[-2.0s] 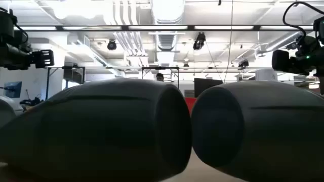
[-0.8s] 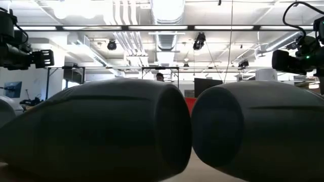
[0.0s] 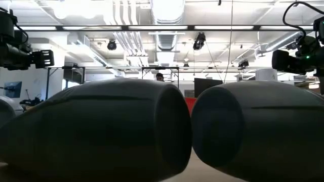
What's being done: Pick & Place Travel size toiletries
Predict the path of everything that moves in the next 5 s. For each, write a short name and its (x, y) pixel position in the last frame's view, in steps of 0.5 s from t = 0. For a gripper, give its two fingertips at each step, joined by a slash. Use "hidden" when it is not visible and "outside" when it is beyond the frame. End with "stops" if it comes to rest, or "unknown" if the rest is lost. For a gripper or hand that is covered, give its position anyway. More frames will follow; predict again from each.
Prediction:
robot's right gripper: (278, 71)/(281, 71) (276, 69)/(279, 74) (269, 37)/(268, 43) (236, 41)/(237, 50) (241, 45)/(246, 59) (295, 43)/(275, 63) outside/(305, 67) outside/(316, 79) outside/(303, 121) outside/(300, 136) outside/(291, 99)

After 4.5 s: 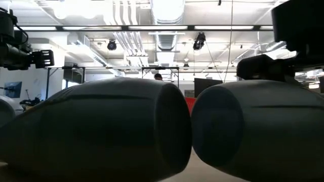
robot's left gripper: (30, 65)/(42, 65) (30, 65)/(42, 65) (30, 65)/(42, 65) (30, 65)/(42, 65) (30, 65)/(42, 65) (49, 61)/(54, 52) (80, 47)/(85, 40) (103, 60)/(109, 50) (78, 88)/(82, 83) (70, 91)/(65, 88) (72, 103)/(66, 102)
robot's right gripper: outside/(300, 136) outside/(291, 99) (230, 67)/(229, 71) (224, 95)/(224, 96) (218, 97)/(218, 98) (217, 83)/(216, 85) (217, 83)/(216, 85) (217, 83)/(216, 85) (218, 83)/(217, 85) stops

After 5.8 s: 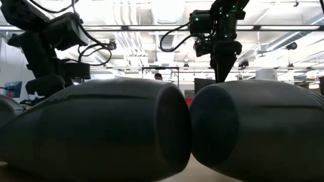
robot's left gripper: (69, 127)/(66, 130) (69, 124)/(69, 124) (102, 79)/(102, 79) (112, 98)/(112, 98) (118, 106)/(118, 106) (114, 83)/(117, 80) (100, 95)/(105, 93) (100, 112)/(113, 110) (101, 125)/(114, 127) (106, 128)/(111, 129) (100, 123)/(101, 123)
robot's right gripper: (220, 84)/(218, 86) (221, 86)/(219, 87) (220, 80)/(218, 82) (221, 77)/(220, 80) (226, 75)/(225, 78) (231, 79)/(229, 82) (224, 80)/(222, 82) stops

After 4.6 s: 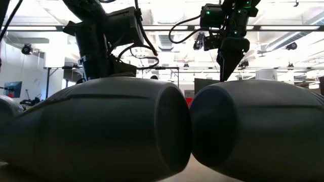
robot's left gripper: (108, 128)/(111, 128) (97, 117)/(98, 118) (105, 79)/(105, 79) (114, 101)/(114, 101) (118, 101)/(116, 102) (127, 70)/(129, 68) (126, 67)/(128, 65) (125, 71)/(126, 70) (123, 73)/(124, 73) (109, 72)/(111, 73) (105, 77)/(107, 78)
robot's right gripper: (225, 80)/(222, 82) (224, 80)/(222, 82) (223, 80)/(221, 82) (223, 71)/(227, 75) (215, 94)/(219, 98) (208, 106)/(211, 108) (210, 112)/(209, 112) (209, 119)/(211, 119) (212, 116)/(213, 117) (186, 77)/(188, 78) (162, 89)/(164, 90)

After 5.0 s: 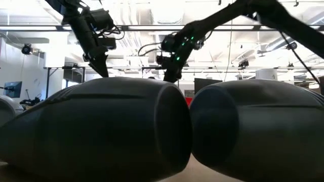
robot's left gripper: (105, 77)/(107, 78) (107, 78)/(109, 78) (122, 89)/(121, 89) (131, 104)/(130, 104) (128, 112)/(127, 112) (127, 118)/(126, 118) (141, 91)/(142, 91) (173, 86)/(173, 87) (170, 92)/(172, 92) (139, 73)/(137, 68) (79, 82)/(57, 74)
robot's right gripper: (162, 89)/(164, 90) (162, 89)/(165, 90) (176, 73)/(179, 75) (190, 67)/(195, 70) (201, 77)/(206, 79) (200, 77)/(205, 78) (206, 66)/(212, 67) (218, 61)/(225, 62) (228, 63)/(236, 64) (225, 63)/(228, 66) (227, 56)/(228, 64)

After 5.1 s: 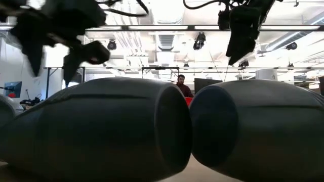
grey toiletry bottle with orange label: (4, 115) (4, 115) (4, 115) (6, 115) (26, 90) (91, 58) (148, 64) hidden hidden hidden hidden
robot's left gripper: (65, 86)/(37, 77) (29, 91)/outside (26, 121)/outside (36, 142)/outside (25, 130)/outside (123, 70)/(127, 58) (165, 85)/(175, 77) (164, 106)/(175, 99) (162, 88)/(173, 81) (143, 56)/(152, 49) (127, 33)/(134, 22)
robot's right gripper: (228, 56)/(230, 65) (232, 53)/(240, 65) (231, 59)/(240, 70) (235, 62)/(244, 72) (237, 63)/(245, 72) (238, 63)/(247, 73) (246, 61)/(255, 68) (248, 60)/(257, 66) (248, 59)/(256, 66) (240, 80)/(251, 88) (237, 113)/(255, 114)

